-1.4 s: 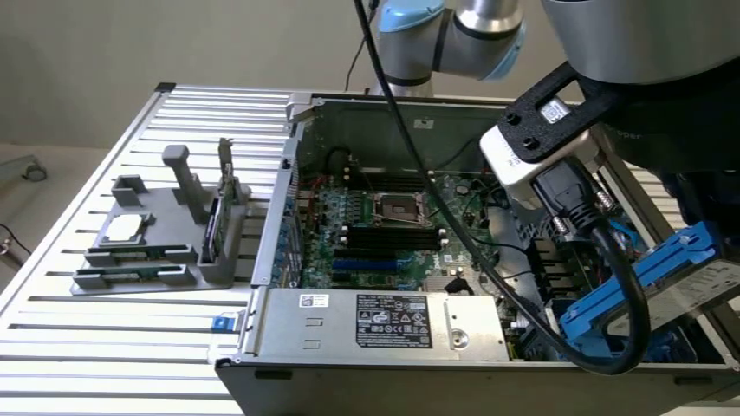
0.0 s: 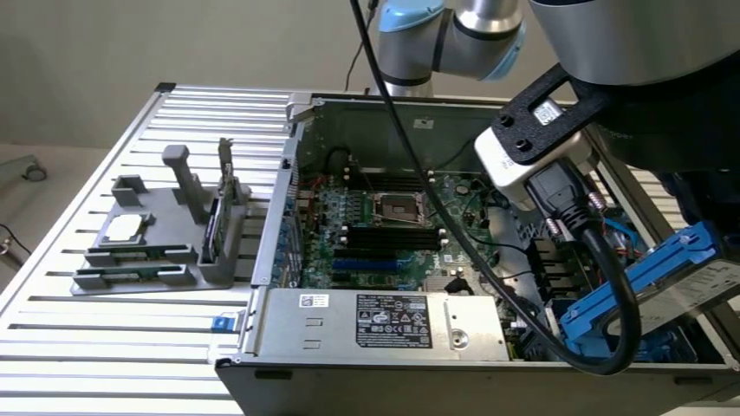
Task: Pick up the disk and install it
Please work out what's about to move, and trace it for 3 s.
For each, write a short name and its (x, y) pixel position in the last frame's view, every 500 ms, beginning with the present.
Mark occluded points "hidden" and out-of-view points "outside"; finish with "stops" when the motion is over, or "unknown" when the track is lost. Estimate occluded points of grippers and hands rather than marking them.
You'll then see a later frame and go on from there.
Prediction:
hard drive in blue caddy: (659, 291) (647, 278) (638, 267) (638, 267) (638, 267) hidden hidden

